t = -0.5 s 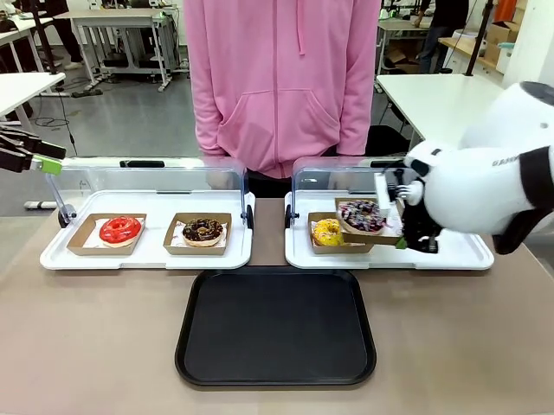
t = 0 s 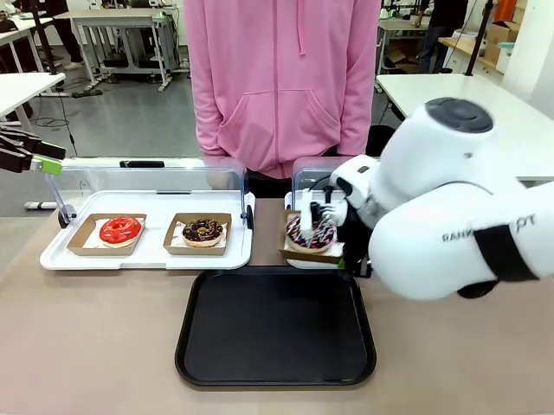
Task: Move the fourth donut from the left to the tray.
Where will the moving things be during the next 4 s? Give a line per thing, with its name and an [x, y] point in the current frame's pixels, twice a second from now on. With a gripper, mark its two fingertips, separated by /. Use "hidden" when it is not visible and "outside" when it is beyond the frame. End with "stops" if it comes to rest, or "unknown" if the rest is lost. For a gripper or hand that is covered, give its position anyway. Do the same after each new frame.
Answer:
chocolate donut with colorful sprinkles in a paper box: [314, 237] [299, 257] [284, 278] [269, 299] [263, 307] stops
robot's right gripper: [337, 268]/[337, 269] [301, 306]/[301, 306] [290, 328]/[290, 329] [291, 340]/[291, 341] [291, 331]/[292, 349] [285, 317]/[284, 347] [291, 285]/[291, 335] [295, 287]/[297, 337] [295, 286]/[297, 337]

